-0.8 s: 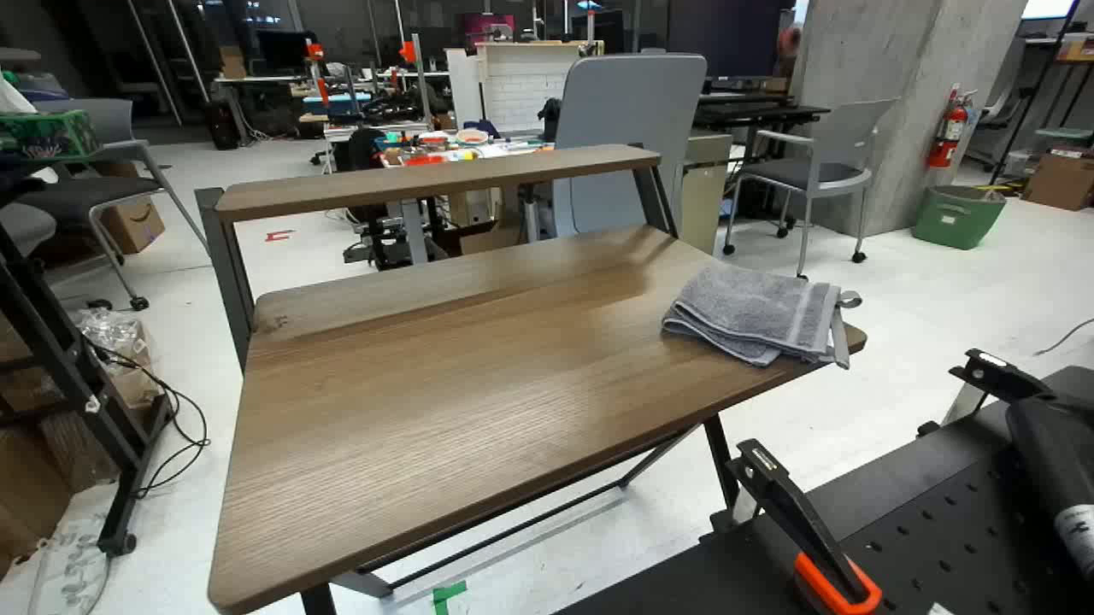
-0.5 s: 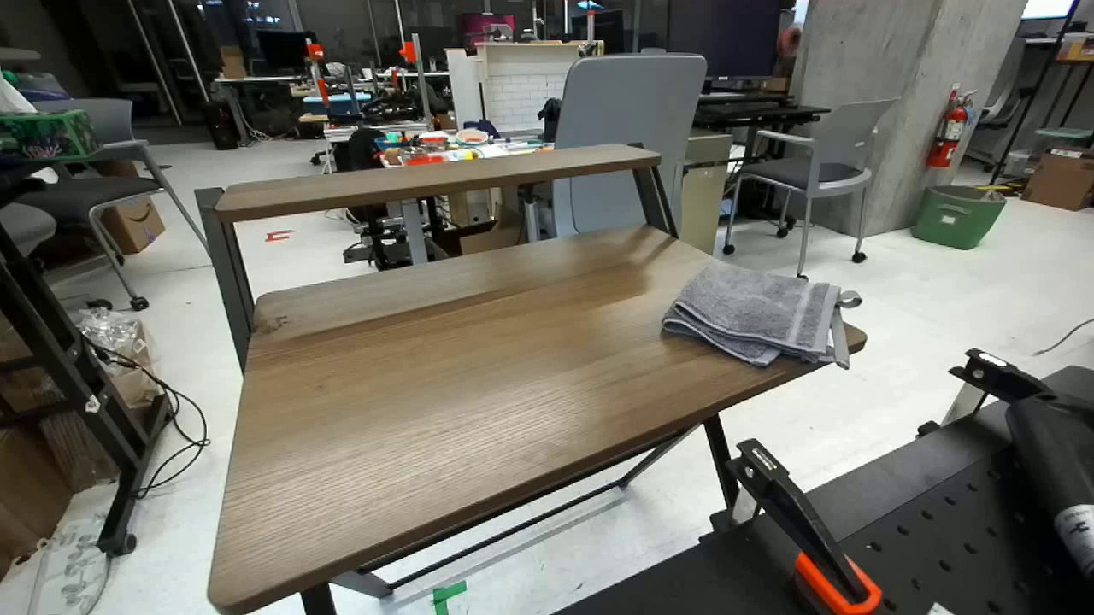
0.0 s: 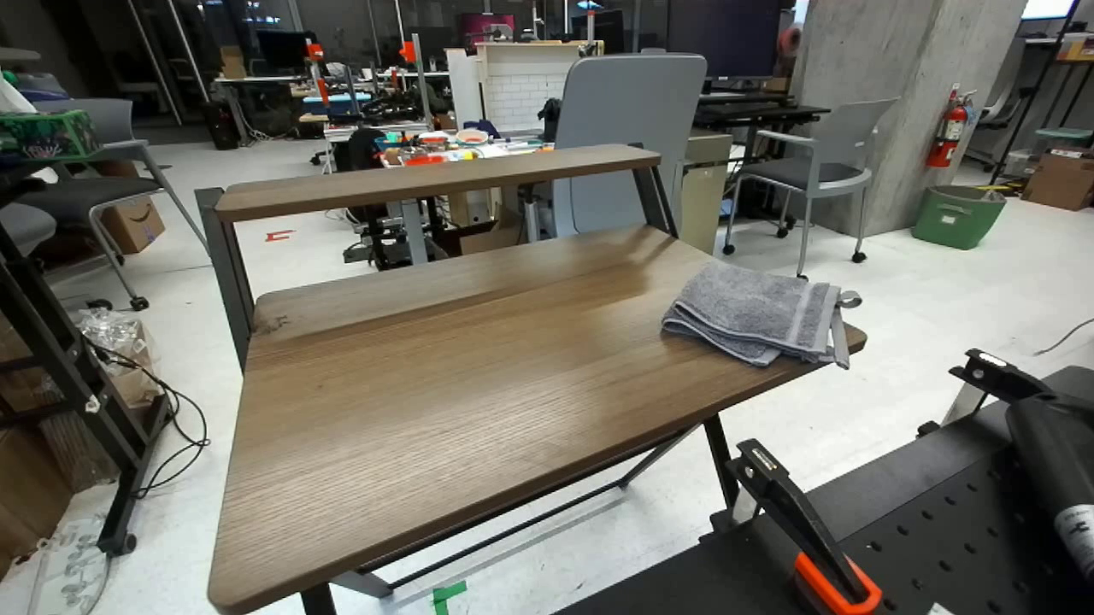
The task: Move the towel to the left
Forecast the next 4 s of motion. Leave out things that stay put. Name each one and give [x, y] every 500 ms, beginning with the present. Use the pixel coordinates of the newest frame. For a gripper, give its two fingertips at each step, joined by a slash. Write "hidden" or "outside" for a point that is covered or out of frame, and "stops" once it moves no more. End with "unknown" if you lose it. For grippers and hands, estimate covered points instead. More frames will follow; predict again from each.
gray folded towel: [759, 314] [759, 314] [759, 314] [759, 314] [759, 314] [759, 314] [759, 314] [733, 313] [661, 306]
black robot gripper: outside outside outside outside outside [734, 261]/[821, 252] [713, 299]/[793, 294] [679, 309]/[755, 310] [596, 296]/[670, 294]

